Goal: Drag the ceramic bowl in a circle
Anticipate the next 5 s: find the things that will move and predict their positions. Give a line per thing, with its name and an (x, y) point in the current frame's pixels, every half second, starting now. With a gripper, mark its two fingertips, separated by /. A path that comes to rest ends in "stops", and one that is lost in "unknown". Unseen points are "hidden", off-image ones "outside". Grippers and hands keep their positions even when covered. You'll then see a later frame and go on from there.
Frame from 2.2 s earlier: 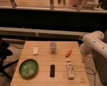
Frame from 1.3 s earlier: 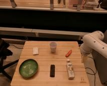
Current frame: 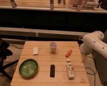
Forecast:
robot's right gripper: (83, 62)/(80, 50) (77, 62)/(73, 49) (72, 62)/(67, 50) (69, 61)/(63, 50) (65, 61)/(58, 50) (62, 61)/(54, 51) (62, 61)/(53, 51) (60, 60)/(51, 51) (59, 61)/(49, 52) (58, 61)/(48, 53) (57, 61)/(46, 54)

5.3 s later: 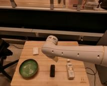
robot's right gripper: (56, 61)/(45, 54) (55, 62)/(44, 56) (54, 64)/(42, 59) (52, 66)/(40, 62) (50, 67)/(37, 65) (48, 70)/(35, 68) (46, 70)/(33, 69) (45, 70)/(33, 69) (45, 70)/(33, 69) (45, 70)/(33, 70) (45, 70)/(33, 70)

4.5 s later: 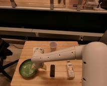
green ceramic bowl: (29, 69) (29, 69) (29, 69) (29, 69) (29, 69) (29, 69) (29, 69) (29, 69) (29, 69) (29, 69) (30, 70)
robot's right gripper: (45, 70)/(33, 70) (45, 70)/(33, 70) (45, 71)/(33, 70) (45, 71)/(33, 71) (45, 71)/(33, 71) (45, 71)/(33, 71) (45, 72)/(33, 72) (45, 72)/(33, 72) (45, 73)/(33, 72) (44, 73)/(33, 73) (40, 73)/(36, 73)

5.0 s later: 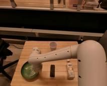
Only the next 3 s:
green ceramic bowl: (30, 70) (28, 69) (28, 66) (30, 63) (31, 62) (31, 63) (31, 63)
robot's right gripper: (40, 73)/(36, 73) (37, 69)/(37, 69) (38, 66)/(37, 66) (39, 64)/(38, 64) (40, 63)/(40, 63) (40, 63)/(39, 63) (40, 64)/(39, 64)

